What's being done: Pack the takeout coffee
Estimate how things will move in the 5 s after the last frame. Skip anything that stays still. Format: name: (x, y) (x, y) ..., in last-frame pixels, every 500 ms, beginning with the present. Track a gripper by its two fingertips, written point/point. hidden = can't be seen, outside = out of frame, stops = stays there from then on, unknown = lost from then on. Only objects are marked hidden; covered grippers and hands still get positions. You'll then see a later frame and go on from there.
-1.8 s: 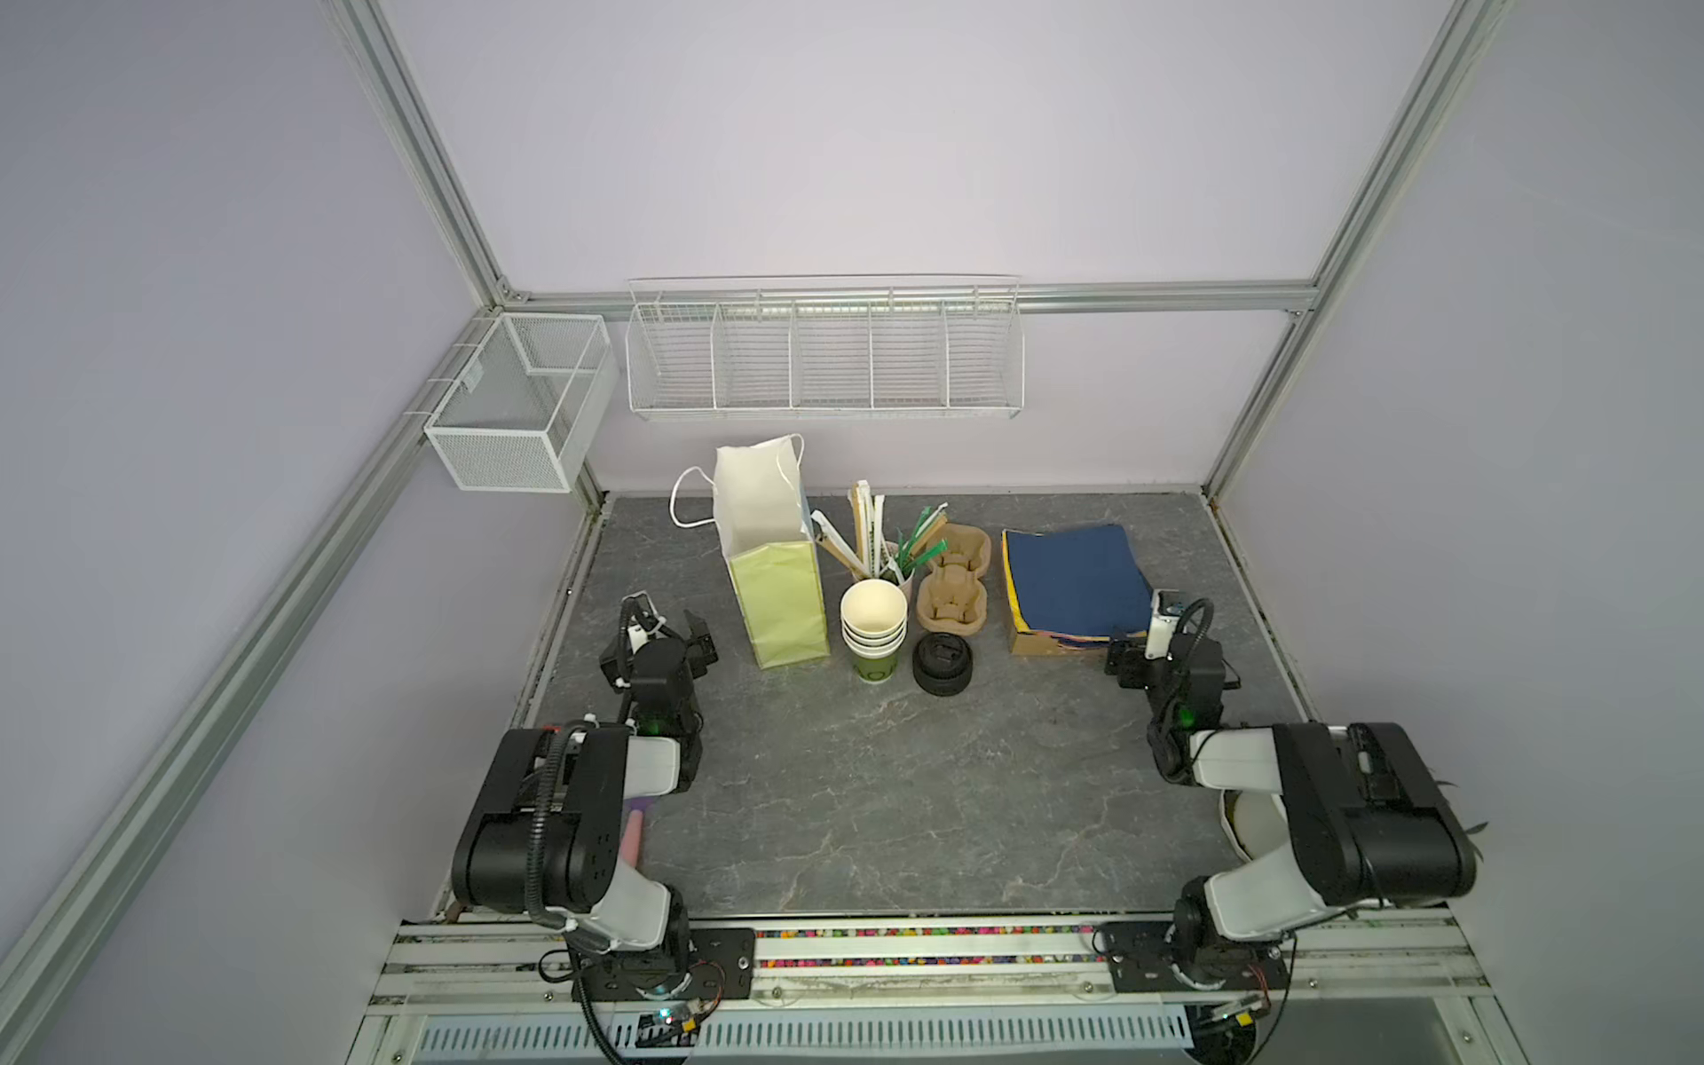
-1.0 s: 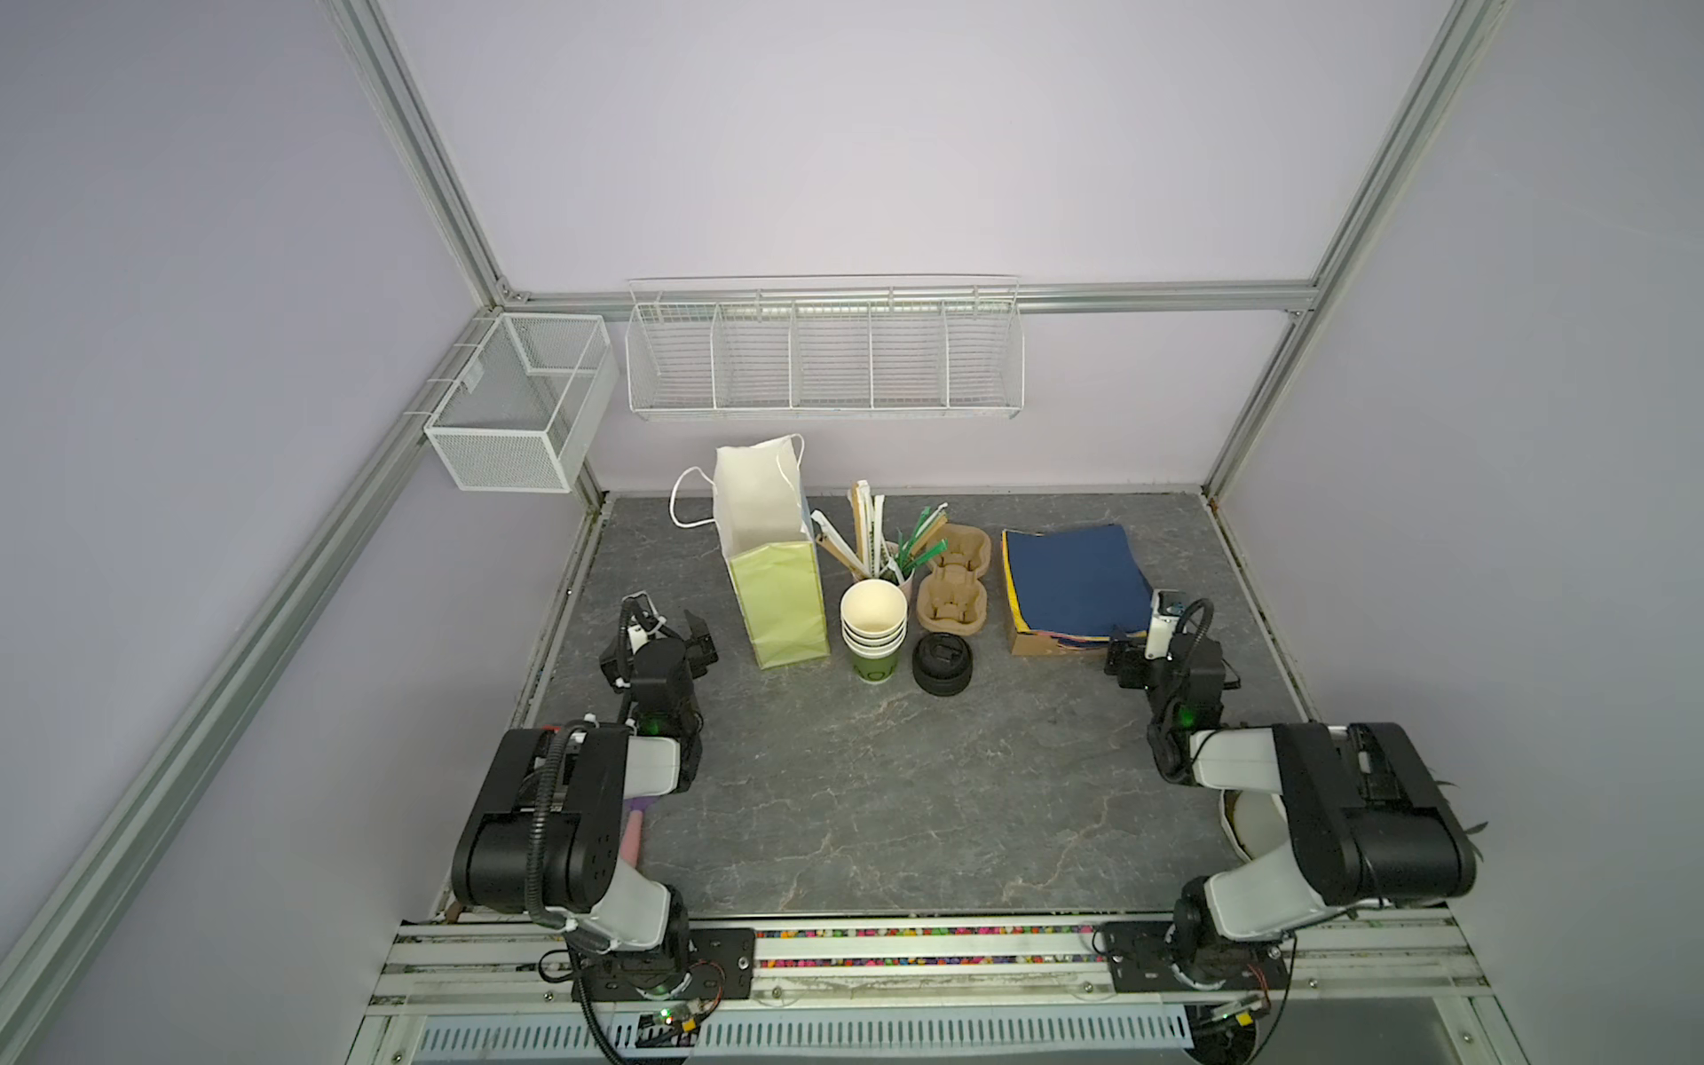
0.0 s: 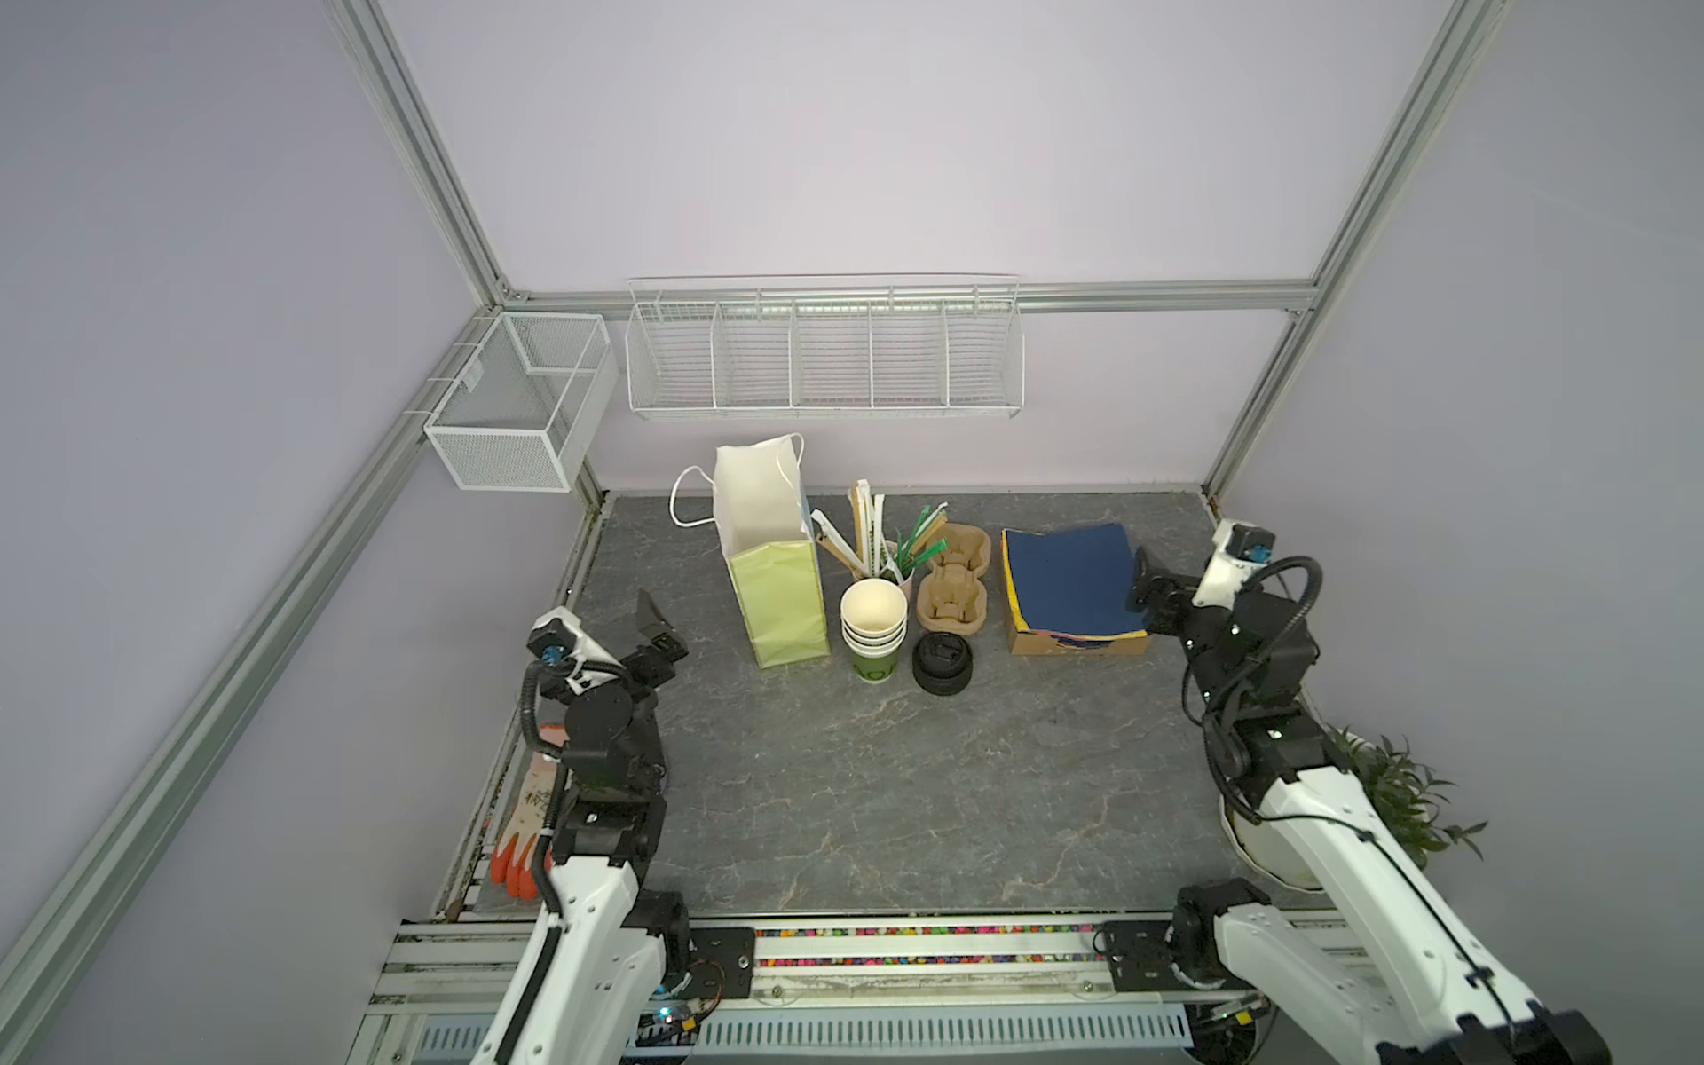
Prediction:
robot's left gripper: (572, 636)/(642, 596) (576, 653)/(642, 605) (598, 677)/(672, 639) (606, 678)/(681, 643) (615, 678)/(690, 645) (622, 676)/(698, 646) (630, 676)/(705, 648) (641, 677)/(715, 652) stops
robot's right gripper: (1138, 549)/(1202, 560) (1028, 580)/(1081, 583) (913, 617)/(978, 605) (890, 607)/(932, 598) (885, 609)/(914, 602) (891, 604)/(910, 599) (889, 603)/(903, 599) (891, 602)/(894, 601) (892, 603)/(894, 602) (895, 598)/(897, 598) (891, 582)/(893, 582)

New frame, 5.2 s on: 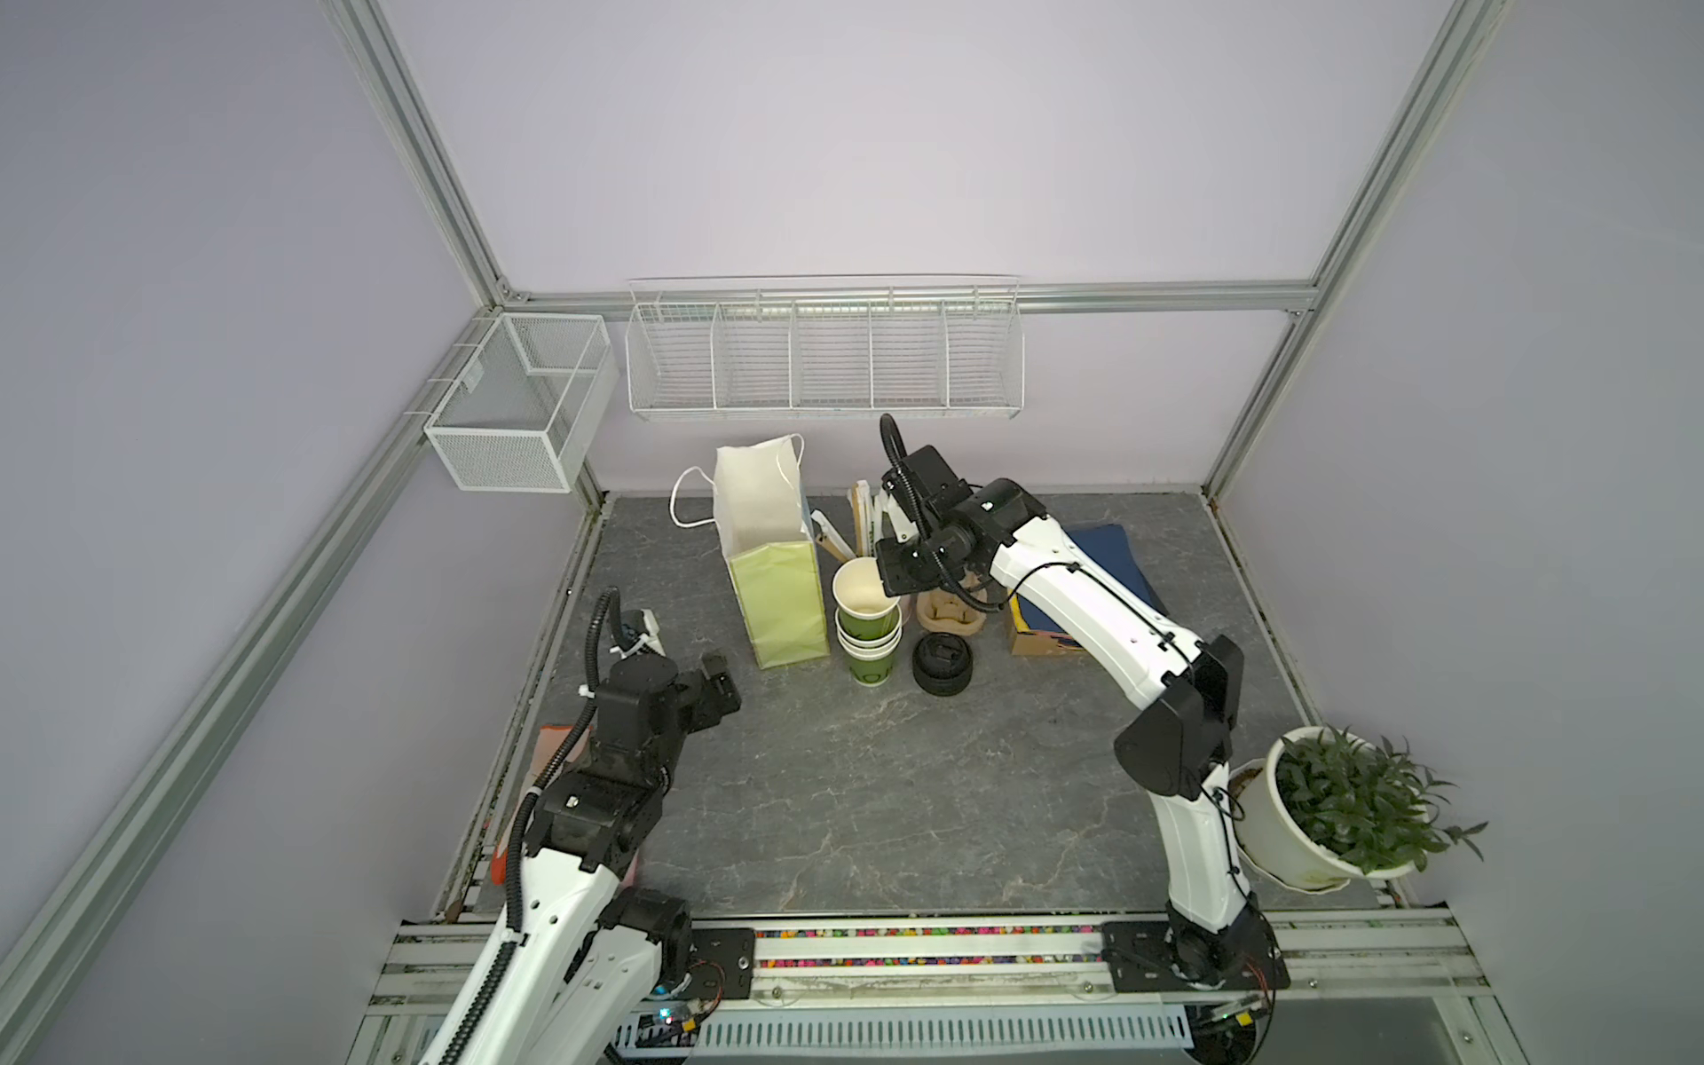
green paper cup: (865, 599) (873, 583) (927, 607) (1028, 706) (1004, 722) stops
robot's right gripper: (892, 578)/(894, 577) (901, 561)/(903, 561) (966, 583)/(968, 582) (1055, 688)/(1058, 687) (1034, 705)/(1036, 705) (1027, 712)/(1035, 711) (1001, 662)/(1052, 658) (936, 656)/(992, 646) (926, 668)/(976, 656) stops

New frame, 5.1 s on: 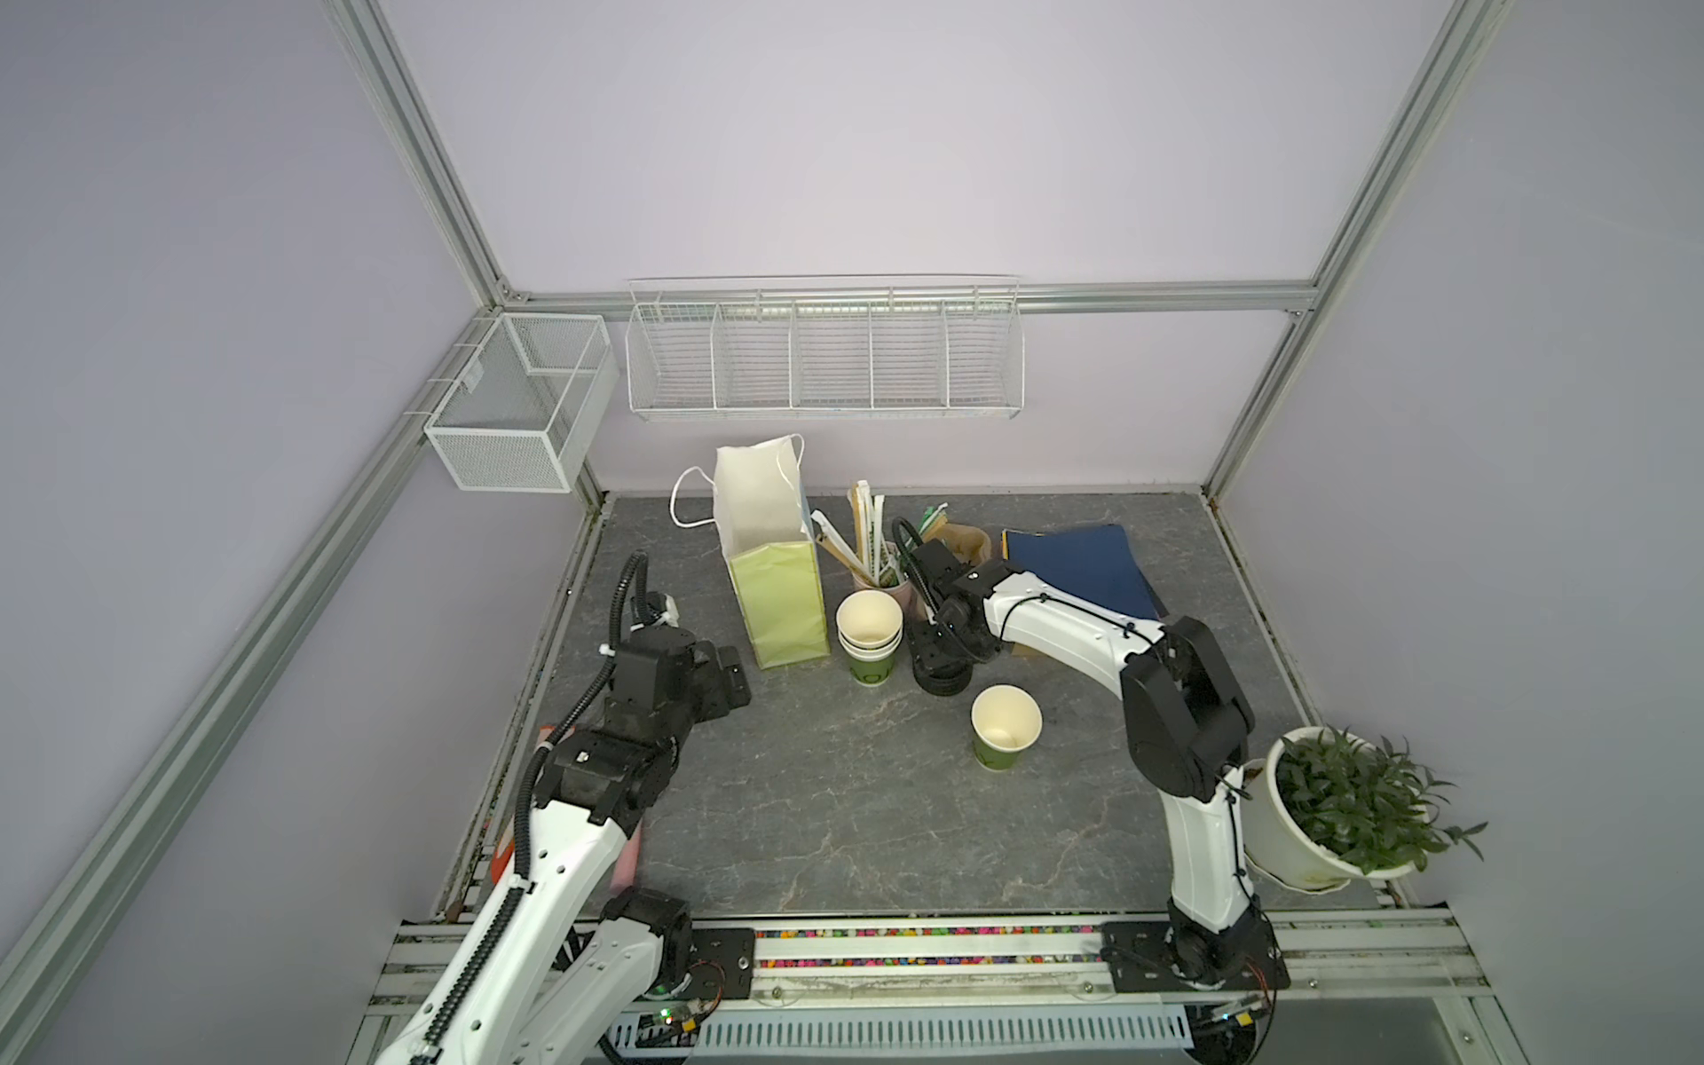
black cup lid: (942, 655) (943, 654) (947, 648) (959, 645) (991, 660) (1004, 701) stops
robot's right gripper: (921, 662)/(964, 650) (922, 662)/(961, 650) (928, 660)/(966, 648) (938, 648)/(978, 637) (970, 668)/(1012, 654) (989, 720)/(1031, 704) stops

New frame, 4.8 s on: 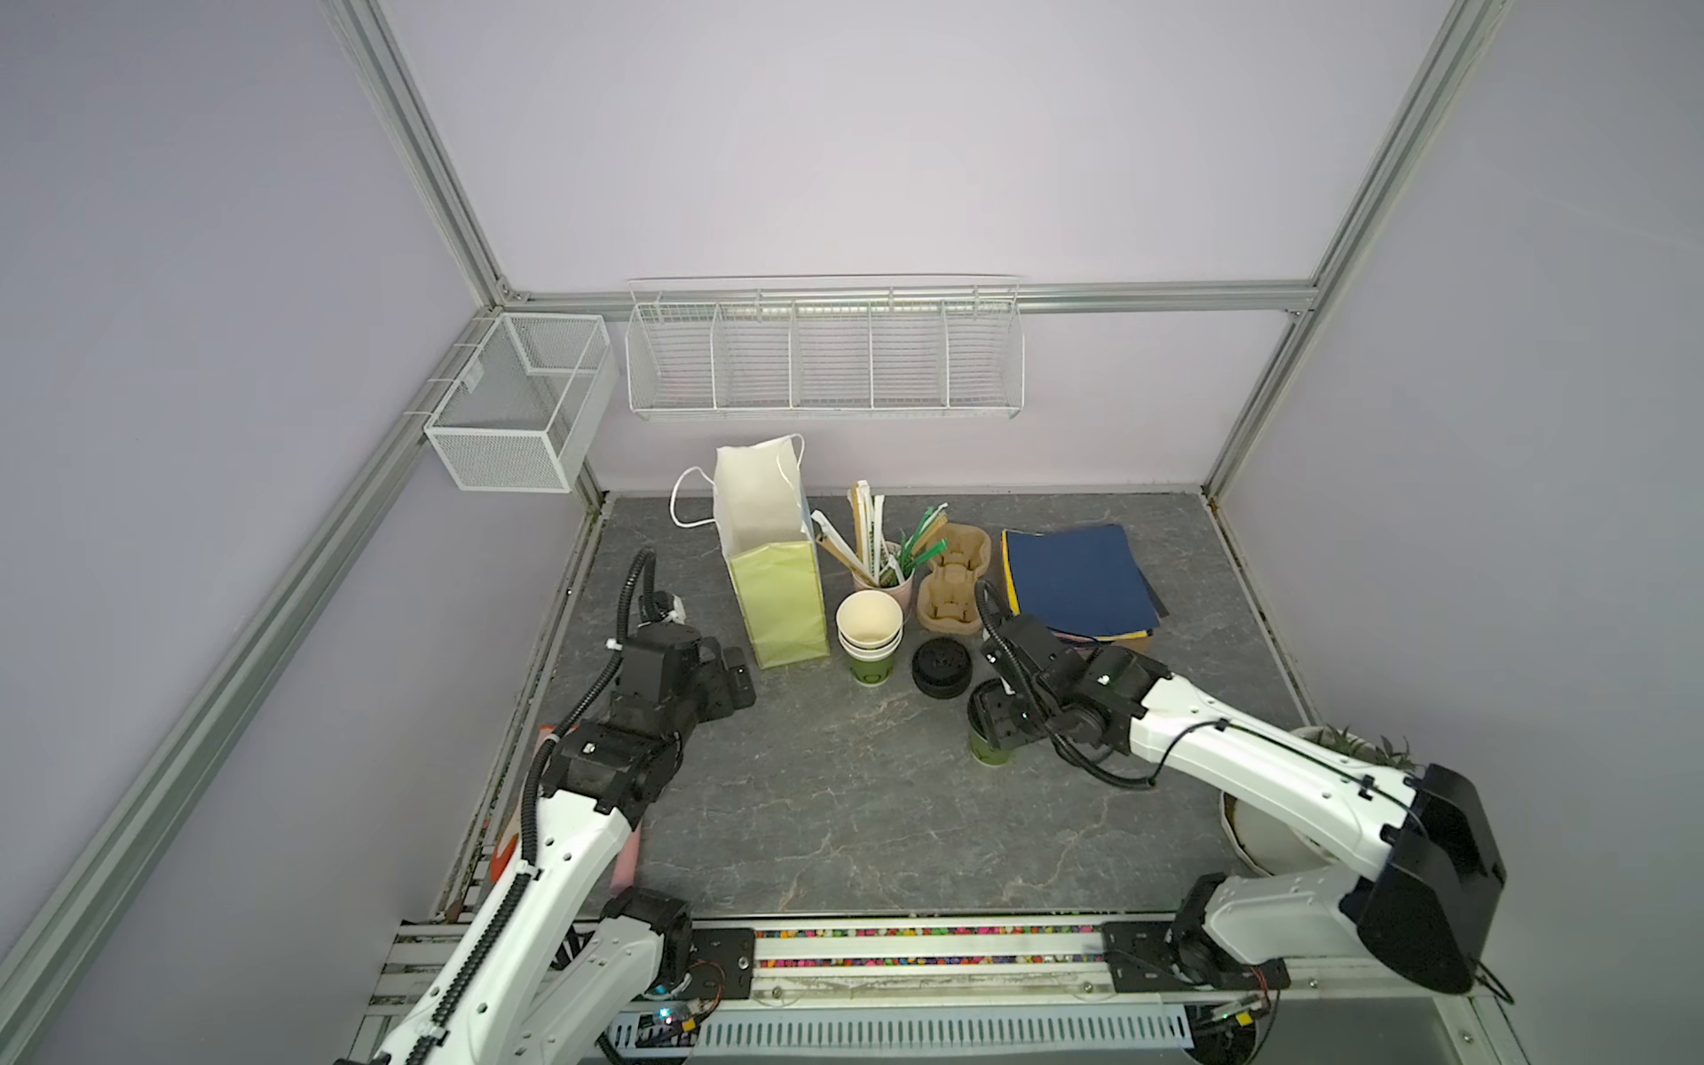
green paper cup: (996, 724) (995, 721) (994, 720) (993, 719) (993, 719) (1043, 733) (1079, 728) (1108, 713) (1137, 698) stops
black cup lid: (1001, 708) (998, 705) (997, 704) (996, 703) (996, 703) (1050, 717) (1088, 712) (1119, 697) (1150, 682) stops
robot's right gripper: (983, 721)/(1026, 708) (982, 722)/(1024, 710) (980, 724)/(1022, 710) (980, 722)/(1023, 708) (981, 723)/(1024, 709) (1023, 737)/(1068, 724) (1079, 714)/(1127, 710) (1113, 682)/(1163, 689) (1124, 675)/(1174, 686) (1123, 674)/(1178, 687) (1125, 653)/(1189, 670)

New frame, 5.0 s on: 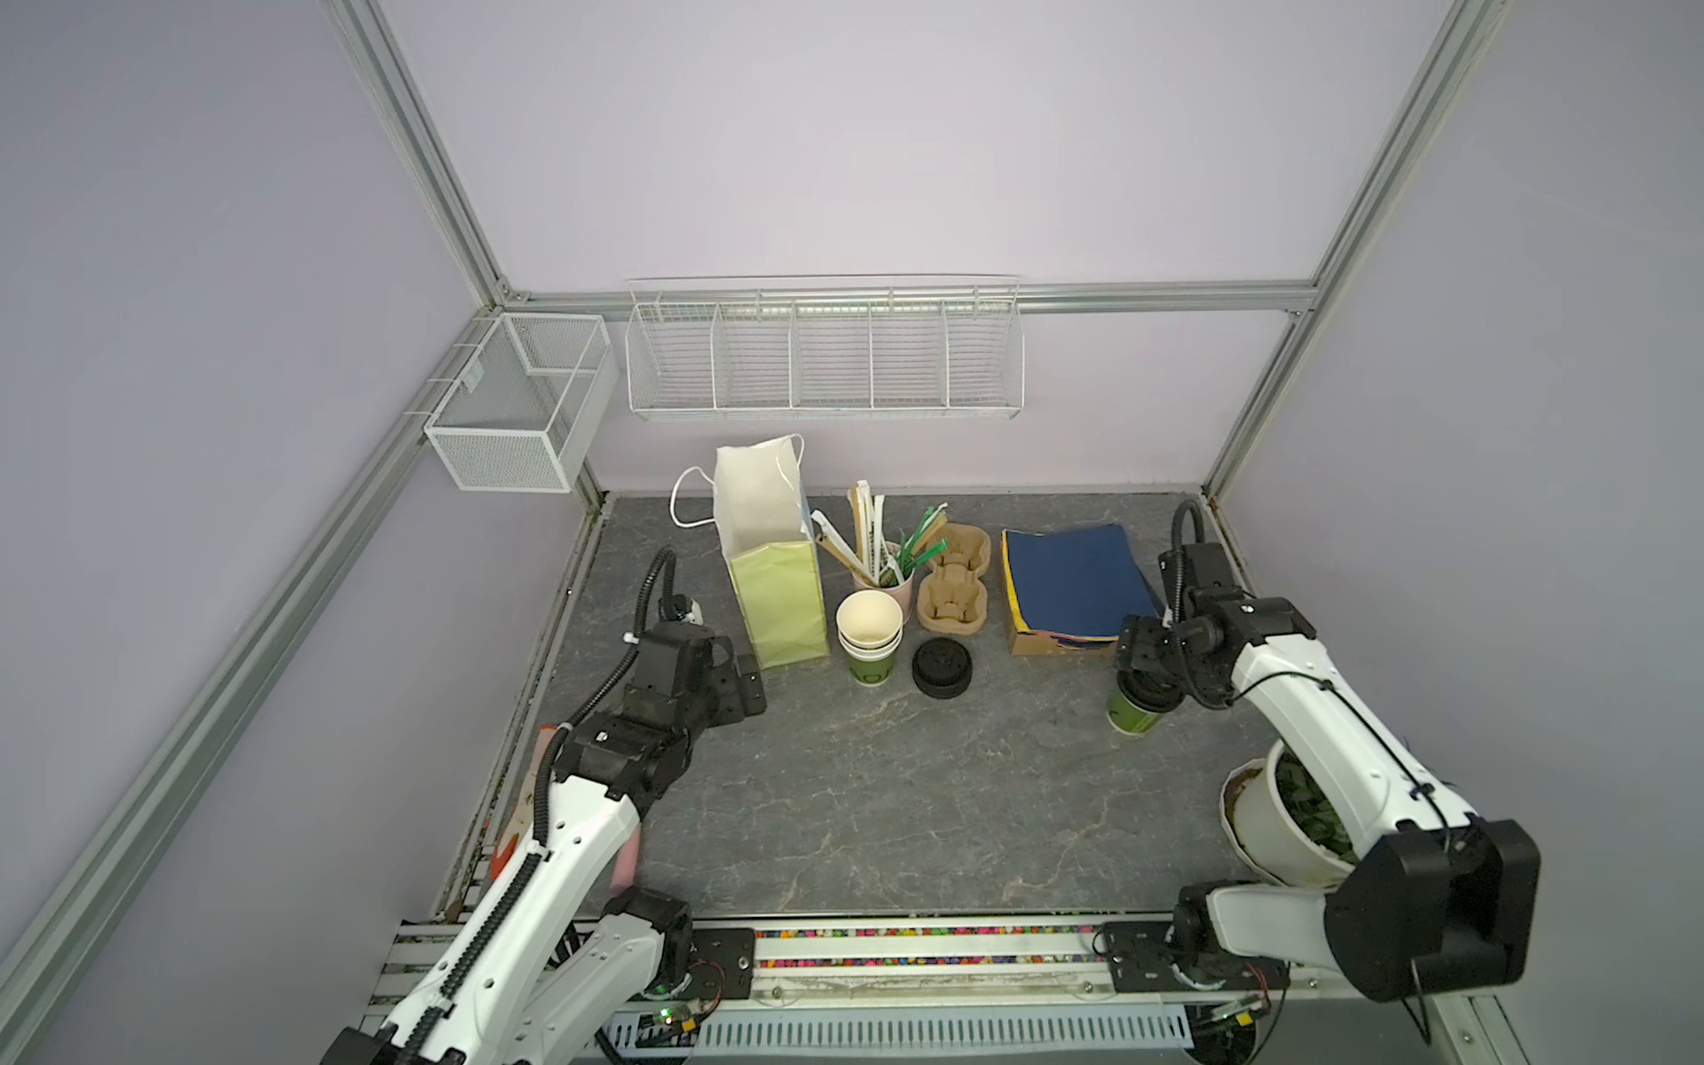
robot's left gripper: (680, 683)/(754, 670) (660, 671)/(736, 654) (661, 586)/(737, 559) (672, 570)/(739, 540) (680, 572)/(742, 547) (676, 565)/(738, 541) (663, 594)/(727, 574) (644, 588)/(711, 566) stops
robot's right gripper: (1125, 653)/(1189, 670) (1059, 622)/(1122, 632) (1019, 665)/(1082, 662) (1016, 695)/(1077, 686) (987, 679)/(1044, 668) (964, 636)/(1020, 627) (945, 579)/(988, 582) (949, 566)/(981, 570) (940, 571)/(971, 574) stops

